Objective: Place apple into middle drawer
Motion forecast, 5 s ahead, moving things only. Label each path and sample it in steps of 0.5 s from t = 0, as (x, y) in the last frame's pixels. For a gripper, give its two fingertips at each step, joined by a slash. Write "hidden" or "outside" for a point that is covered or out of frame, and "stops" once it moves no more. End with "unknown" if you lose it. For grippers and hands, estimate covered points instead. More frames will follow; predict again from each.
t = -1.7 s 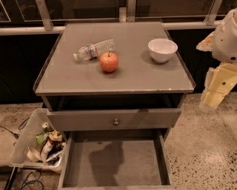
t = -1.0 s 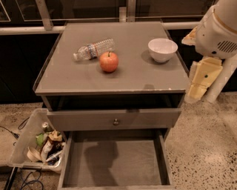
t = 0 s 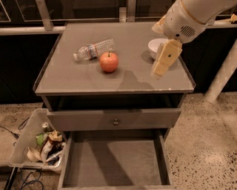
robot gripper with yellow fingers: (156, 77)/(153, 29) (145, 76)/(142, 30) (134, 75)/(131, 32) (121, 75)/(120, 35) (114, 75)/(115, 36) (110, 76)/(113, 40) (107, 77)/(110, 43) (105, 76)/(109, 46) (104, 73)/(107, 50) (103, 71)/(106, 53) (103, 70)/(106, 52)

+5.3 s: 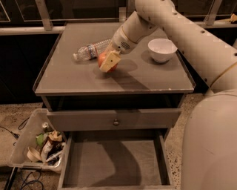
red apple: (107, 62) (113, 58) (119, 61) (126, 70) (132, 83) (138, 96) (136, 108) (134, 123) (135, 135) (138, 139) (138, 141)
robot gripper with yellow fingers: (103, 69)/(105, 51) (108, 66)/(110, 46) (113, 71)/(116, 49) (119, 81)/(122, 58) (125, 94)/(128, 70) (130, 107)/(133, 83) (128, 119)/(131, 95) (127, 134)/(131, 112) (128, 145)/(132, 124) (130, 149)/(135, 128) (130, 150)/(135, 130)

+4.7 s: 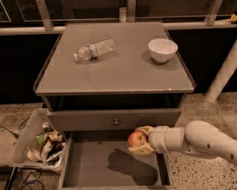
red apple: (138, 141) (138, 141) (136, 142) (134, 144) (132, 146) (130, 150) (128, 153) (127, 154) stops
robot gripper with yellow fingers: (130, 150)/(136, 130) (130, 150)/(135, 130) (129, 151)/(134, 132) (127, 152)/(132, 134) (126, 153)/(131, 137) (124, 158)/(130, 141) (123, 160)/(129, 143) (122, 162)/(127, 145) stops

